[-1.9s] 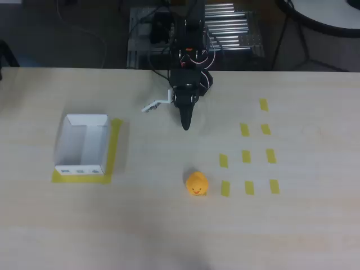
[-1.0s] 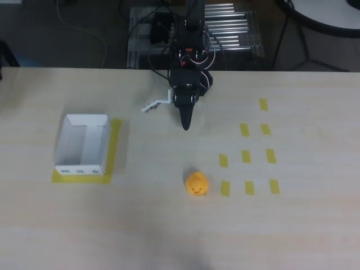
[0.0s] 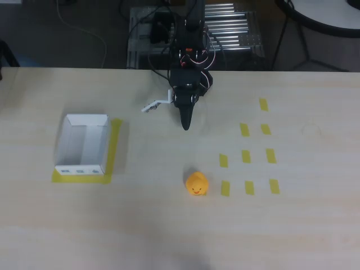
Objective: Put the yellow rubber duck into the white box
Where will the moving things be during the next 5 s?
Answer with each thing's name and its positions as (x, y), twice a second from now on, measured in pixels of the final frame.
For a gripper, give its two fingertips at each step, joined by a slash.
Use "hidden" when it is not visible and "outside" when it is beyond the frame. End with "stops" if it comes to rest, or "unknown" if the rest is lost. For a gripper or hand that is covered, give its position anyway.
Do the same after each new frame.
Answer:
gripper: (187, 131)/(187, 131) (187, 131)/(187, 131) (187, 131)/(187, 131) (187, 131)/(187, 131) (187, 131)/(187, 131) (187, 131)/(187, 131) (187, 131)/(187, 131) (188, 131)/(188, 131) (182, 125)/(181, 127) (183, 141)/(195, 166) (190, 159)/(206, 187)

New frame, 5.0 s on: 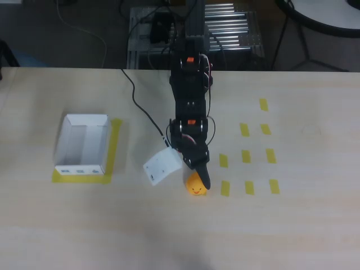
yellow rubber duck: (197, 183) (197, 184) (163, 145) (129, 105) (95, 107) (85, 124) (76, 140) (77, 142) (78, 144) stops
gripper: (190, 159)/(206, 187) (190, 170)/(203, 193) (191, 177)/(194, 183) (132, 115)/(130, 116) (81, 119)/(77, 121) (81, 134)/(78, 136) (79, 139)/(73, 145) (80, 139)/(70, 152) (123, 103)/(122, 103) (187, 133)/(187, 133) (187, 134)/(187, 135)

